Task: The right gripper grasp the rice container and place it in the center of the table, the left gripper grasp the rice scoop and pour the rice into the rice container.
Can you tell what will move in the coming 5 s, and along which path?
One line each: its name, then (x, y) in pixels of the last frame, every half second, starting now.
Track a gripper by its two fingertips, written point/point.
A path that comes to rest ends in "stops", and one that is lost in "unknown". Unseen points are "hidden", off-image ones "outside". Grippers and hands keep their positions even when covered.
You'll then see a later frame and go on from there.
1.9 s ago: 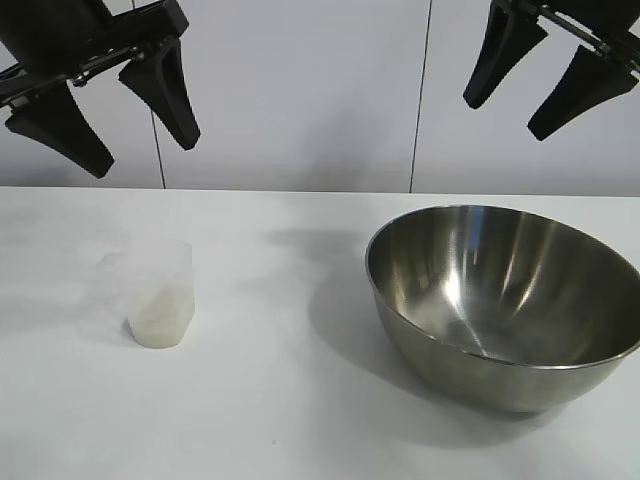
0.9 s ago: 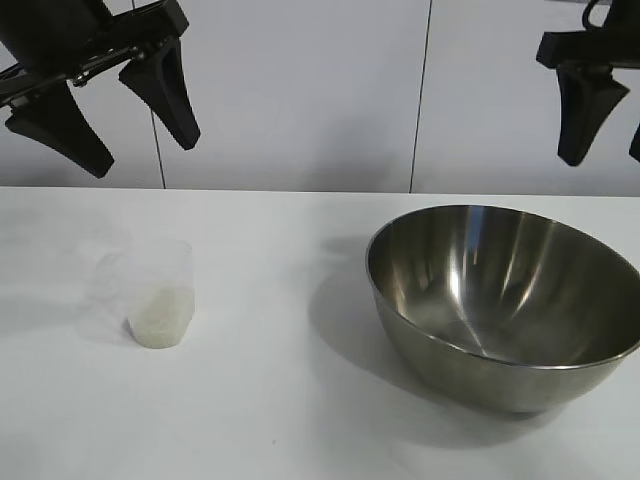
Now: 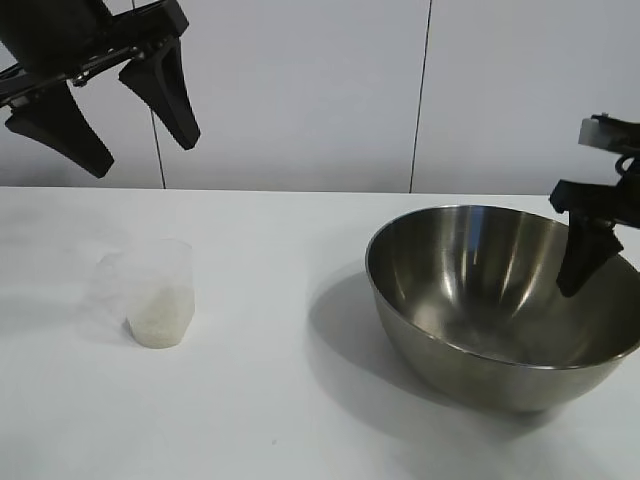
stainless steel bowl: (506, 307) (487, 291) (460, 271) (427, 247) (349, 243) (344, 260) (339, 277) (327, 289) (318, 296) stops
robot's right gripper: (582, 304)/(625, 315) (581, 323)/(582, 323) (554, 295)/(555, 296) (531, 272)/(532, 272) (441, 279)/(442, 280) (449, 330)/(451, 330) (440, 324)/(441, 324) (422, 333)/(423, 333) (414, 329)/(430, 337) (408, 330)/(443, 346) (435, 235)/(469, 249)

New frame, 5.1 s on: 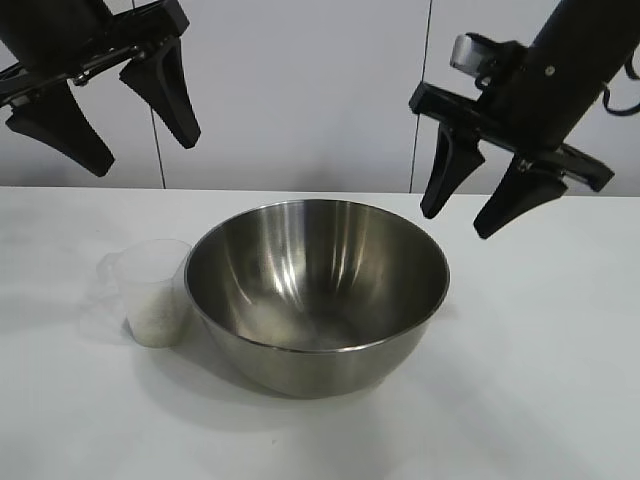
robot's left gripper: (116, 170)/(171, 152) (116, 170)/(171, 152) (116, 170)/(171, 152) (116, 170)/(171, 152) (116, 170)/(171, 152) (116, 170)/(171, 152) (123, 159)/(177, 141) (137, 137)/(189, 117) (138, 126)/(187, 110) (48, 99)/(96, 93) outside
robot's right gripper: (440, 215)/(475, 228) (458, 94)/(492, 106) (458, 95)/(494, 109) (461, 137)/(497, 150) stops

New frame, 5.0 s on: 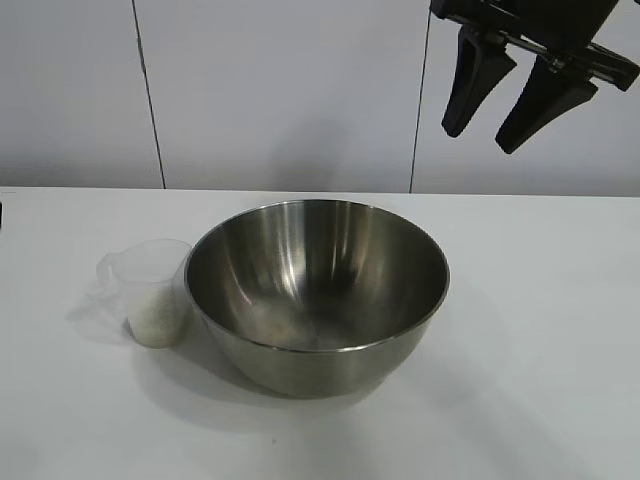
clear plastic rice scoop: (151, 292) (151, 292) (151, 292) (151, 292) (156, 290) (157, 289) (156, 289) (147, 287) (141, 220) (203, 144) (261, 203)
white rice: (159, 318) (159, 318) (159, 318) (159, 318) (163, 316) (164, 316) (163, 316) (154, 314) (147, 247) (203, 177) (245, 224)
robot's left gripper: outside outside (29, 331)/(73, 344) (69, 328)/(110, 344) (83, 306)/(123, 321) (76, 304)/(113, 320) (99, 281)/(135, 294) (116, 288)/(120, 289) (108, 213)/(109, 214) (187, 112)/(188, 112) (256, 163)/(256, 164)
robot's right gripper: (461, 135)/(496, 146) (460, 134)/(495, 145) (460, 134)/(495, 145) (460, 134)/(495, 145) (460, 134)/(495, 145) (458, 132)/(493, 143) (458, 132)/(492, 143) (458, 132)/(492, 143) (455, 130)/(489, 142) (452, 127)/(486, 138) (451, 126)/(484, 138)

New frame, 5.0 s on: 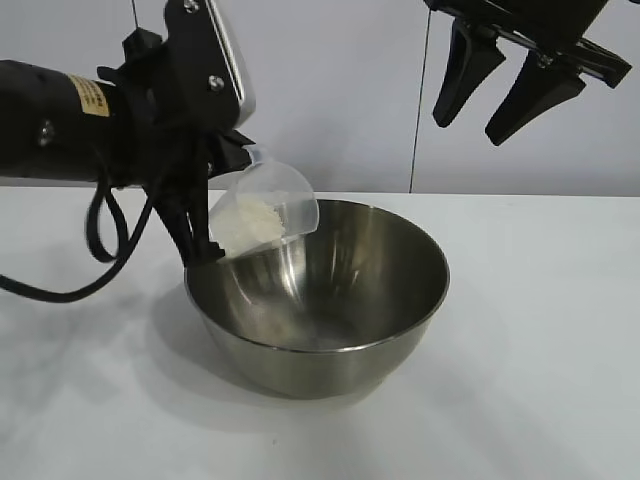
clear plastic rice scoop: (262, 205) (255, 183) (254, 182) (258, 180) (262, 95) (181, 72) (126, 127) (97, 195) (85, 216) (98, 275) (104, 259)
white rice: (245, 226) (247, 207) (295, 303) (312, 321) stops
robot's left gripper: (256, 166)/(257, 167) (276, 116)/(276, 117) (282, 115)/(282, 115) (278, 129)/(277, 130) (241, 20)/(242, 21) (137, 67)/(138, 67) (86, 133)/(87, 133) (65, 191)/(65, 191) (54, 204)/(54, 204) (67, 269)/(68, 269) (77, 242)/(78, 243)

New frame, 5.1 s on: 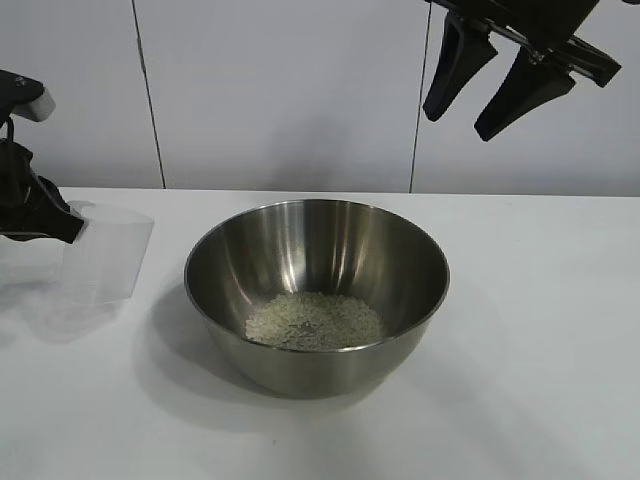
clear plastic rice scoop: (105, 253) (110, 256) (117, 264) (119, 269) (101, 260) (108, 258) (123, 235) (130, 234) (144, 227) stops
robot's left gripper: (75, 243)/(76, 243) (85, 238)/(86, 239) (92, 254)/(92, 254) (93, 265)/(94, 265) (59, 259)/(59, 259) (80, 247)/(80, 247) (94, 228)/(94, 228) (103, 226)/(103, 226) (118, 220)/(118, 220) stops

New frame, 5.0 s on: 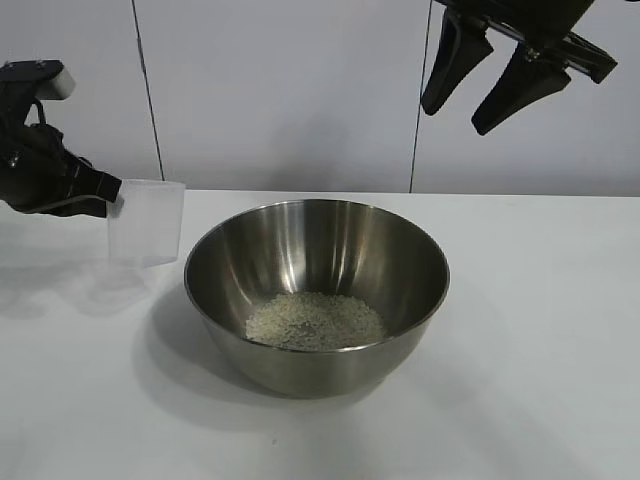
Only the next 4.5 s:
clear plastic rice scoop: (145, 223) (124, 236) (124, 244) (133, 262) (133, 267) (132, 271) stops
robot's left gripper: (113, 222)/(113, 222) (75, 222)/(76, 222) (86, 198)/(87, 198) (103, 263)/(104, 263) (88, 269)/(101, 271) (34, 308)/(69, 314) outside (22, 71)/(67, 66) (131, 164)/(182, 151) (144, 191)/(197, 176)
robot's right gripper: (437, 114)/(470, 128) (430, 95)/(462, 108) (425, 64)/(455, 77) (425, 74)/(455, 87) (430, 135)/(461, 147) (429, 136)/(461, 149) (429, 138)/(462, 151) (427, 142)/(460, 156) (428, 158)/(462, 172) (409, 161)/(443, 174)

